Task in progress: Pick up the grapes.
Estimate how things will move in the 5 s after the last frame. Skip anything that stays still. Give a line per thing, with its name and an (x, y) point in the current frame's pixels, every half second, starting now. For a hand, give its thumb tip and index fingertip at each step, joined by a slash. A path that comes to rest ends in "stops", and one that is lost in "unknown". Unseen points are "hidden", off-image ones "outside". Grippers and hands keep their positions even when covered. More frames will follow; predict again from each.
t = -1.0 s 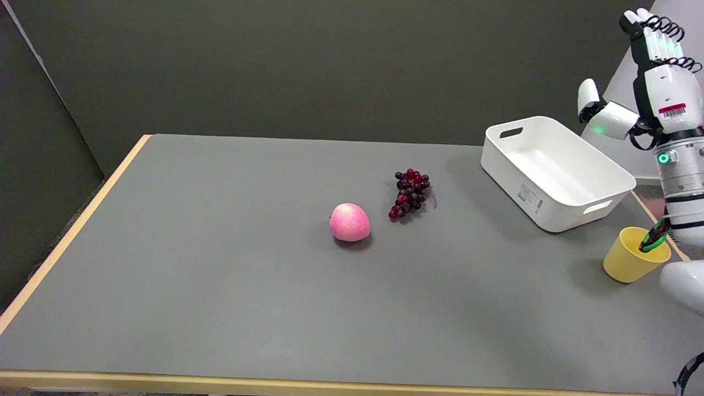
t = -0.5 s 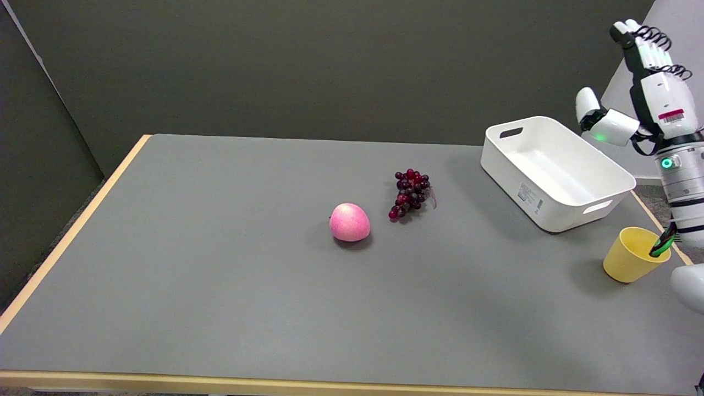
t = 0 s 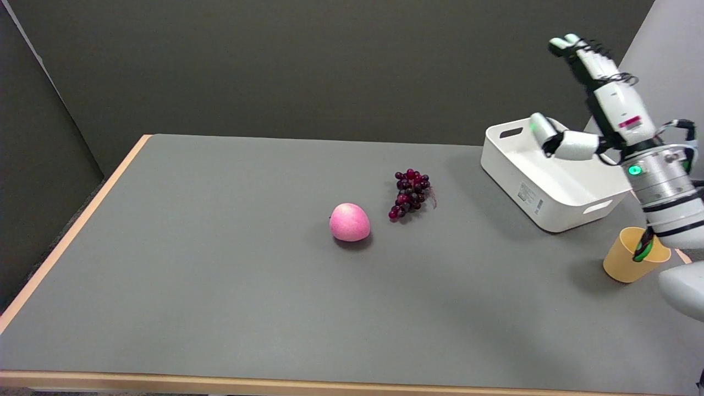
white robot hand: (536, 116)/(552, 43) (460, 161)/(470, 76) (418, 195)/(420, 117) (397, 204)/(398, 129) (382, 197)/(383, 131) (383, 199)/(385, 140) (410, 205)/(403, 148) (424, 209)/(415, 154) (426, 210)/(420, 158) (416, 213)/(411, 161) (405, 215)/(400, 165)

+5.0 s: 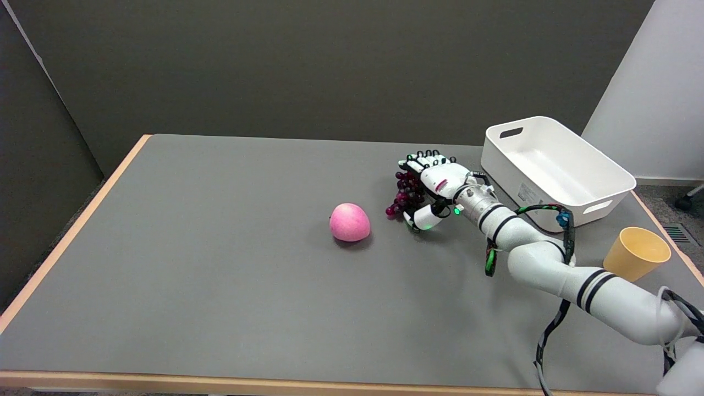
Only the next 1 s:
white robot hand: (405, 215)/(400, 165) (406, 209)/(401, 174) (408, 204)/(403, 180)

